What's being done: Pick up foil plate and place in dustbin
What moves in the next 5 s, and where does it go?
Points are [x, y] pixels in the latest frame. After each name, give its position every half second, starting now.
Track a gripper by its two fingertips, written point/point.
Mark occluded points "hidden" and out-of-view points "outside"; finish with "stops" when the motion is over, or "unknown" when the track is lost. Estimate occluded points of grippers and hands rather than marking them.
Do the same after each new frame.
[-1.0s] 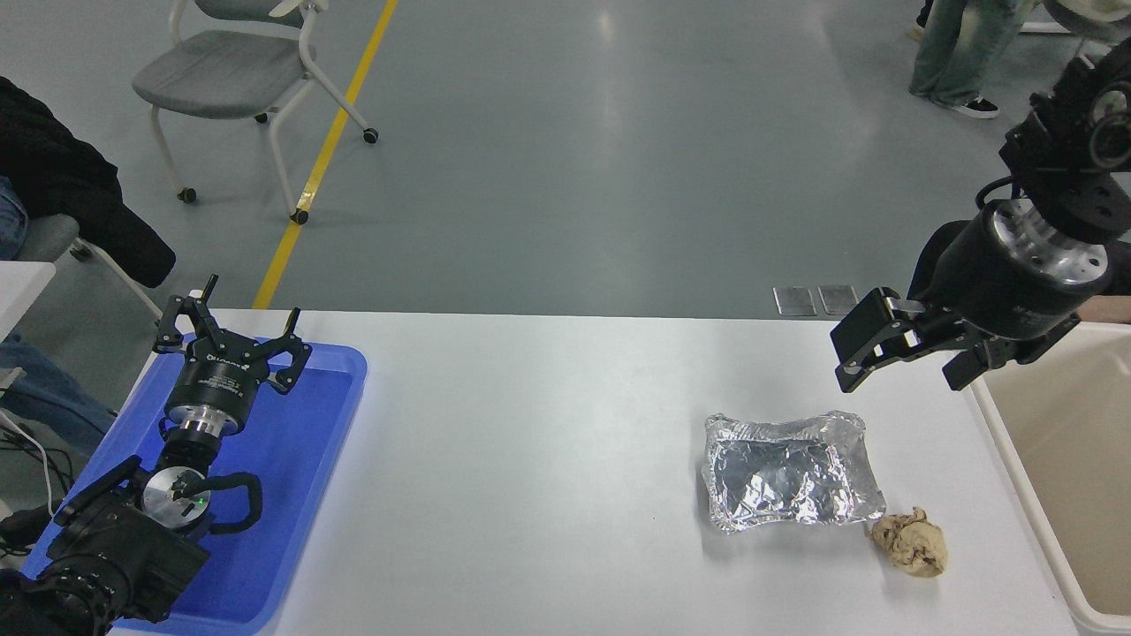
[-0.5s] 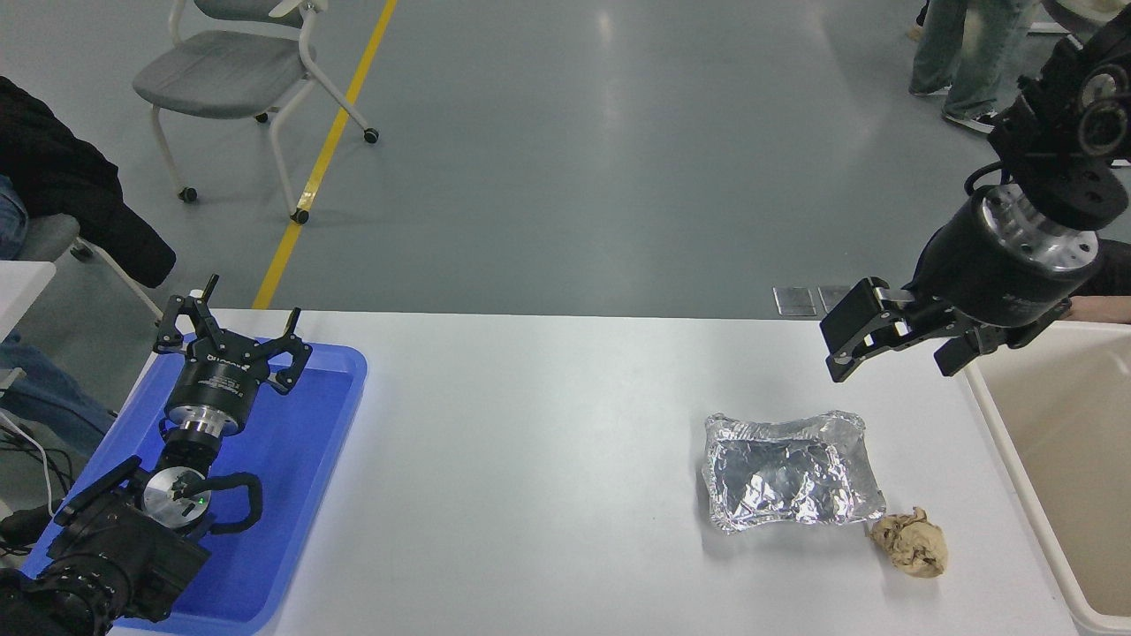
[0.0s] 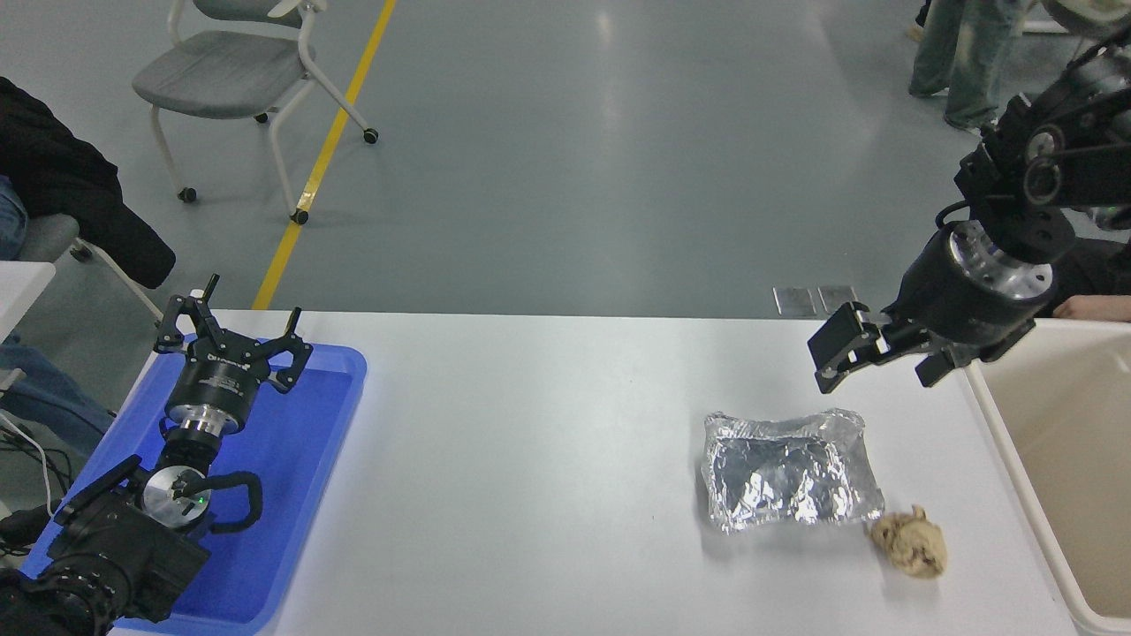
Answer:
silver foil plate: [790, 472] [790, 472] [790, 472] [790, 472] [786, 474] [795, 460] [846, 387] [900, 331] [973, 311] [1079, 305] [1109, 358]
robot's right gripper: [830, 382]/[924, 378] [833, 418]/[911, 408] [847, 454]/[918, 443] [849, 471]/[882, 468] [854, 468]/[854, 468] [857, 445]/[857, 445] [934, 321]/[934, 321] [993, 259]/[993, 259] [1086, 235]/[1086, 235] outside outside

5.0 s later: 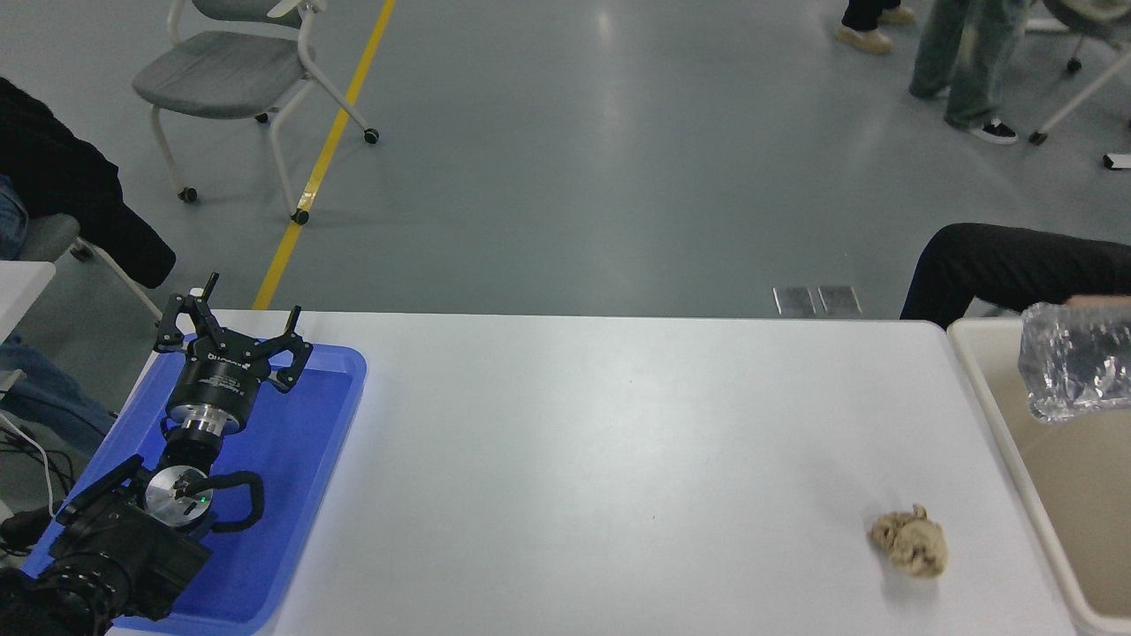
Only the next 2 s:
silver foil plate: [1110, 357] [1099, 406] hidden hidden hidden
robot's right gripper: outside outside outside [1000, 330]/[1089, 335] [868, 331]/[954, 317]

